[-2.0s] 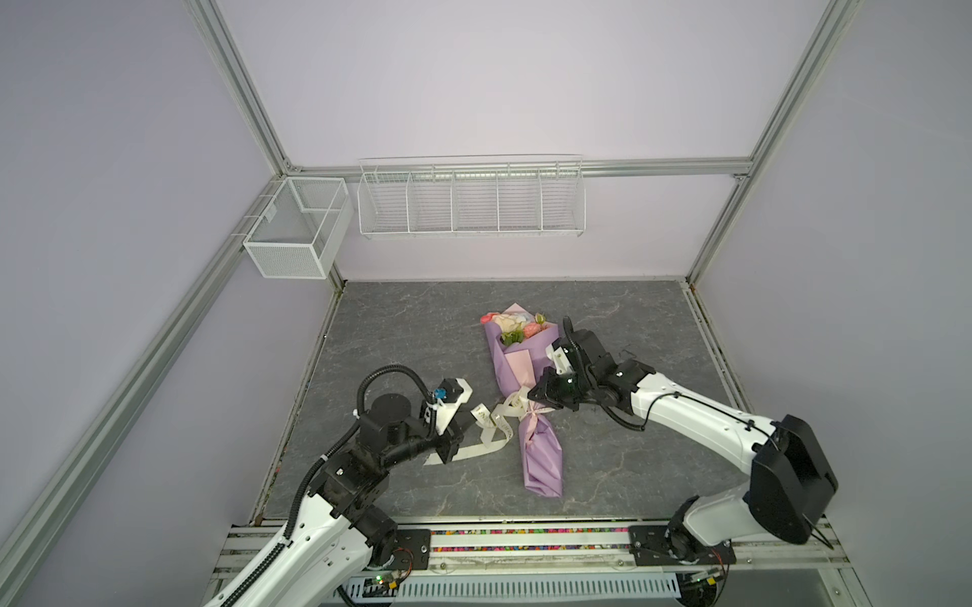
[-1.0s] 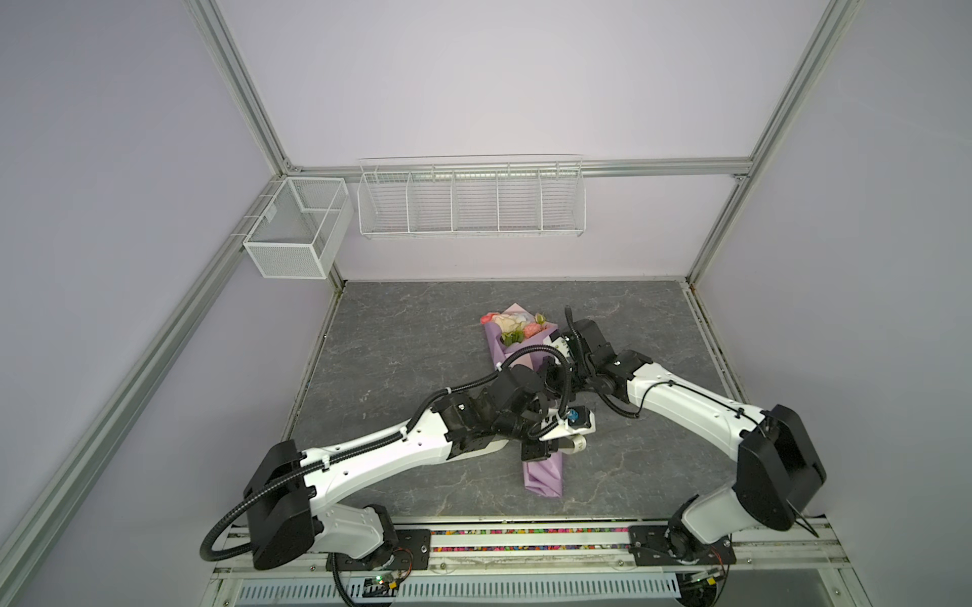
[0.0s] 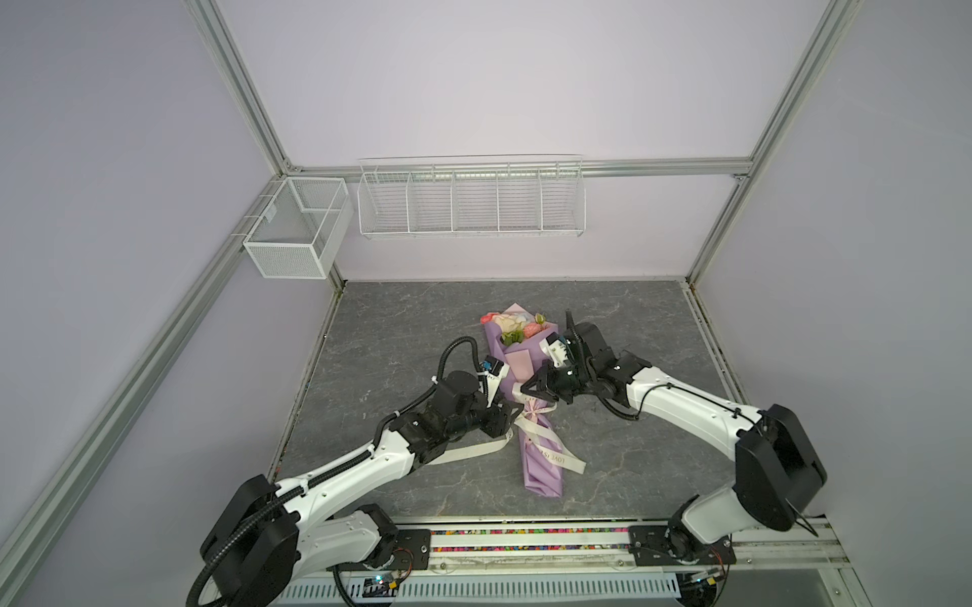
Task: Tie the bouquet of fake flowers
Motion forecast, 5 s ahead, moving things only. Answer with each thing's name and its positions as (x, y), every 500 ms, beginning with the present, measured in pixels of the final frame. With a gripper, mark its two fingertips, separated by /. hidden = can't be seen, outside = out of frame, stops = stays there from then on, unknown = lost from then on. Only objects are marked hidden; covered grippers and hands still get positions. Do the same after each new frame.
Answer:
cream ribbon: (518, 437) (518, 437) (517, 439) (515, 442) (515, 442) (515, 442) (514, 440) (524, 431) stops
left gripper: (516, 407)/(516, 419) (517, 399)/(516, 409) (517, 396)/(516, 404) (517, 397)/(516, 403) (518, 396)/(516, 402) (519, 396)/(518, 402) (519, 396)/(518, 402) (519, 396)/(518, 402) (512, 401)/(510, 407) (505, 409)/(504, 415) (493, 417)/(493, 425)
right gripper: (522, 388)/(525, 395) (521, 388)/(524, 394) (527, 403)/(530, 410) (537, 440)/(543, 448) (545, 432)/(551, 439) (543, 438)/(549, 444) (549, 435)/(553, 440) (591, 401)/(592, 407) (624, 387)/(626, 394) (623, 400)/(626, 406) (588, 418)/(590, 424)

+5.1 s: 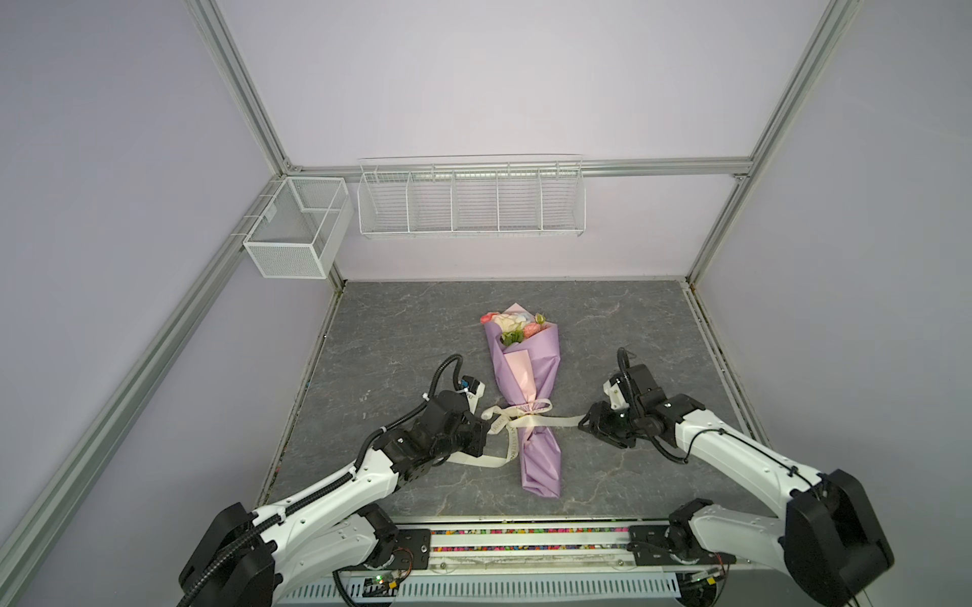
cream ribbon: (525, 429) (522, 429) (520, 429) (514, 430) (507, 432) (507, 432) (507, 432) (504, 432) stops
left gripper: (491, 419)/(491, 426) (495, 418)/(494, 426) (493, 422)/(492, 429) (500, 416)/(499, 423) (523, 410)/(518, 416) stops
right gripper: (580, 422)/(582, 428) (568, 421)/(570, 427) (561, 420)/(563, 426) (559, 417)/(562, 424) (558, 414)/(564, 423) (559, 413)/(565, 423) (555, 411)/(563, 422) (544, 403)/(553, 417) (532, 400)/(542, 413) (526, 400)/(535, 413) (532, 406)/(539, 415)

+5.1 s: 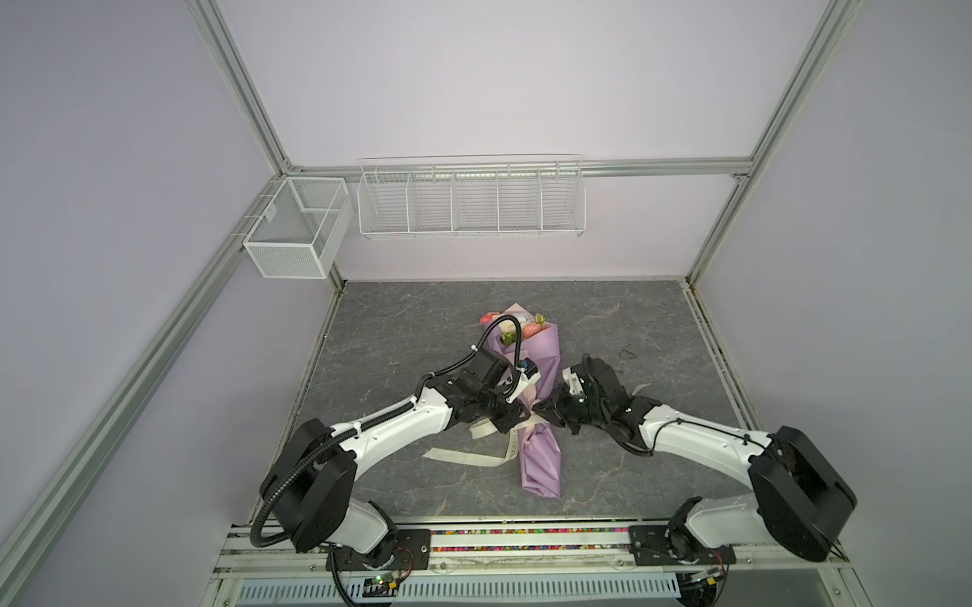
right gripper: (533, 407)/(539, 416) (533, 414)/(536, 420) (535, 417)/(538, 422) (535, 419)/(538, 423) (533, 420)/(536, 424) (534, 423)/(537, 427) (538, 425)/(541, 429) (541, 425)/(544, 429) (542, 419)/(547, 426) (542, 411)/(548, 421) (539, 403)/(546, 413)

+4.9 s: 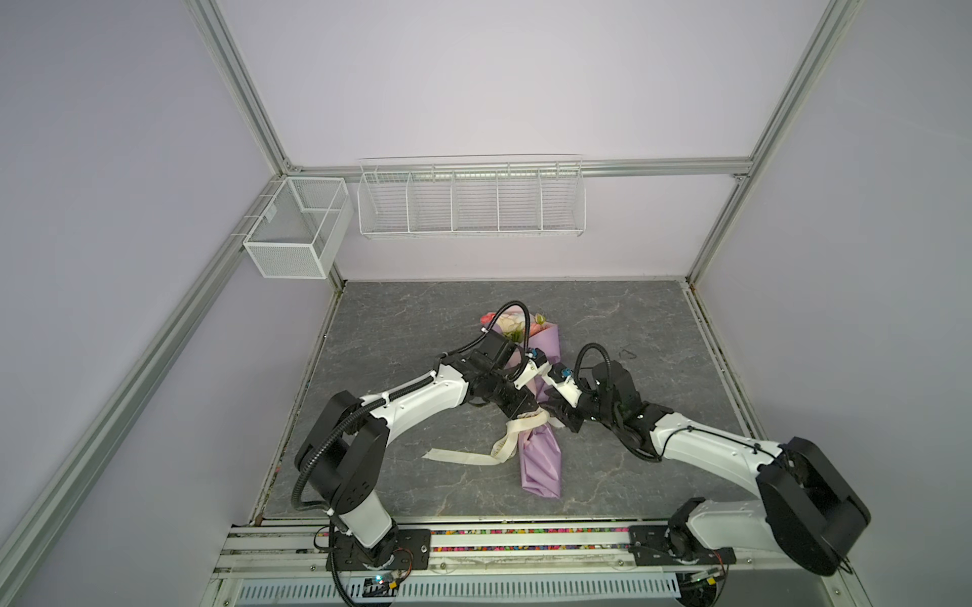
left gripper: (536, 407)/(530, 413) (536, 407)/(530, 413) (534, 409)/(528, 415) (515, 434)/(509, 444) (515, 438)/(510, 447) (510, 436)/(507, 444) (498, 433)/(496, 441) stops
right gripper: (539, 402)/(547, 413) (536, 408)/(544, 417) (536, 406)/(542, 415) (541, 398)/(546, 406) (543, 396)/(548, 404) (556, 398)/(559, 405) (569, 402)/(572, 408) (560, 411)/(563, 419) (549, 415)/(553, 422) (548, 412)/(553, 418) (556, 410)/(560, 416)

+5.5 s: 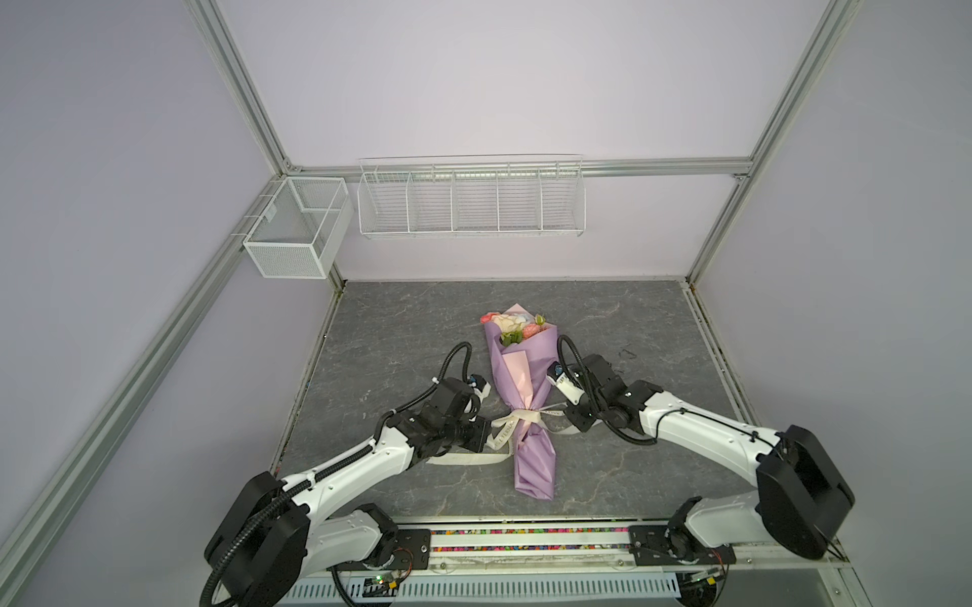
purple wrapped bouquet: (524, 393) (522, 395) (521, 396) (519, 396) (521, 394) (520, 386) (518, 383) (517, 381) (522, 379) (545, 372) (550, 370)
cream ribbon: (512, 431) (515, 429) (507, 429) (506, 428) (506, 425) (507, 418) (506, 416) (506, 415) (512, 408) (544, 406) (549, 407)
left gripper: (492, 428)/(491, 434) (486, 426)/(484, 432) (481, 428)/(480, 434) (477, 422)/(475, 428) (478, 418)/(477, 424) (474, 408)/(473, 414) (471, 404)/(471, 410) (470, 402)/(470, 409) (454, 387)/(453, 400) (443, 394)/(442, 410) (450, 396)/(449, 413)
right gripper: (563, 408)/(566, 414) (574, 402)/(577, 408) (580, 402)/(583, 408) (586, 402)/(589, 408) (589, 400)/(592, 406) (590, 395)/(594, 402) (590, 395)/(593, 401) (589, 395)/(592, 401) (605, 372)/(608, 379) (631, 376)/(631, 392) (590, 394)/(590, 411)

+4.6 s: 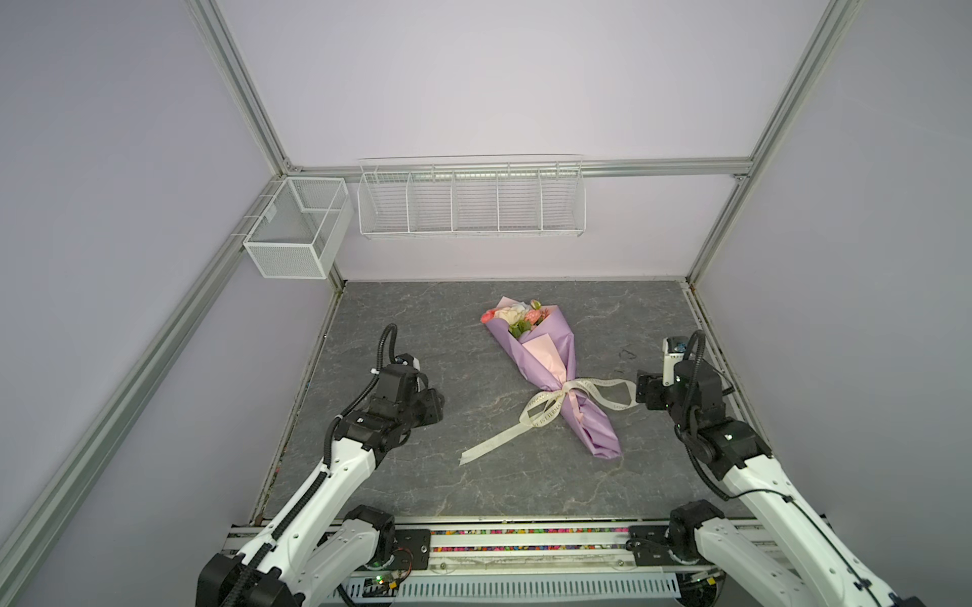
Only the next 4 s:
purple wrapped bouquet: (551, 370) (550, 370) (533, 381) (525, 384) stops
cream ribbon: (553, 407) (548, 407) (521, 420) stops
left gripper: (442, 398)/(440, 414) (453, 396)/(451, 413) (454, 396)/(451, 413) (456, 398)/(453, 414) (430, 380)/(430, 395) (412, 373)/(414, 389) (408, 361)/(412, 381) stops
right gripper: (636, 379)/(636, 399) (579, 398)/(579, 414) (541, 408)/(539, 422) (524, 413)/(522, 426) (608, 384)/(607, 400) (646, 374)/(645, 391) (631, 371)/(630, 392) stops

